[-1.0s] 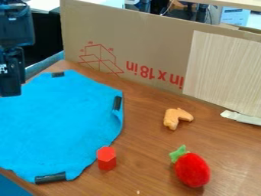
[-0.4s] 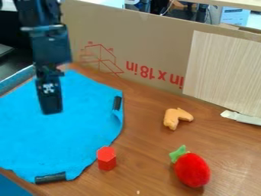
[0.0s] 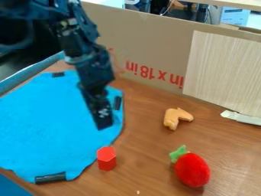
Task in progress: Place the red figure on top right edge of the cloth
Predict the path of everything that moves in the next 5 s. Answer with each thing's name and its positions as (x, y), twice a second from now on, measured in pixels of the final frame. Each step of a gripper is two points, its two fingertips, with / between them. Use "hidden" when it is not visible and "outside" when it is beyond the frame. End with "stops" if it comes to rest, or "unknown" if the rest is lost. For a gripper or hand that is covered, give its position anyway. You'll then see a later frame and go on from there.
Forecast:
red hexagonal block: (106, 158) (106, 158) (106, 158) (106, 158) (106, 158) (106, 158) (107, 159) (107, 155) (107, 134) (107, 113) (102, 105)
black robot gripper: (104, 128)/(94, 112) (137, 124)/(120, 110) (169, 130)/(147, 117) (162, 145)/(141, 130) (146, 159)/(128, 138) (131, 158)/(117, 137) (121, 164)/(109, 142) (114, 164)/(103, 144) (112, 141)/(101, 126) (110, 117)/(99, 108) (106, 108)/(94, 101)

